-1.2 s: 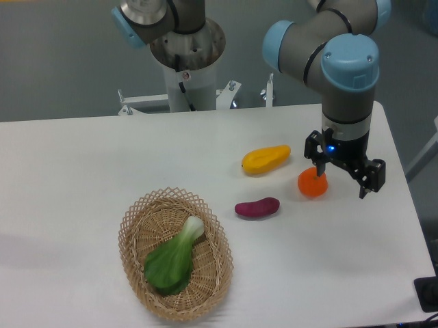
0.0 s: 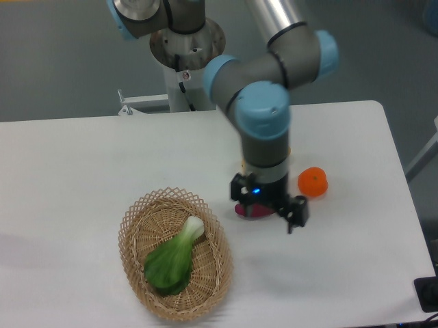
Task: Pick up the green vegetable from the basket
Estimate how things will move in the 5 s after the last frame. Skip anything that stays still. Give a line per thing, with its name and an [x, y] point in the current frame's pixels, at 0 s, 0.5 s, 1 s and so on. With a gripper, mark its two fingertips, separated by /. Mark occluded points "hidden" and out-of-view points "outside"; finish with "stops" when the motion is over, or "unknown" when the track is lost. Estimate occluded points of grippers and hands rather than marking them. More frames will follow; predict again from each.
green bok choy: [173, 258] [173, 258] [173, 258] [173, 258] [173, 258] [178, 262] [188, 265] [218, 259] [274, 241] [314, 223] [320, 220]
gripper: [290, 228]/[251, 212] [228, 245]/[190, 232] [206, 234]/[173, 219] [208, 242]/[176, 227] [207, 241]/[176, 226] [198, 241]/[187, 236] [203, 242]/[193, 237] [238, 240]/[227, 235] [299, 219]/[288, 212] [347, 200]/[337, 192] [347, 201]/[336, 193]

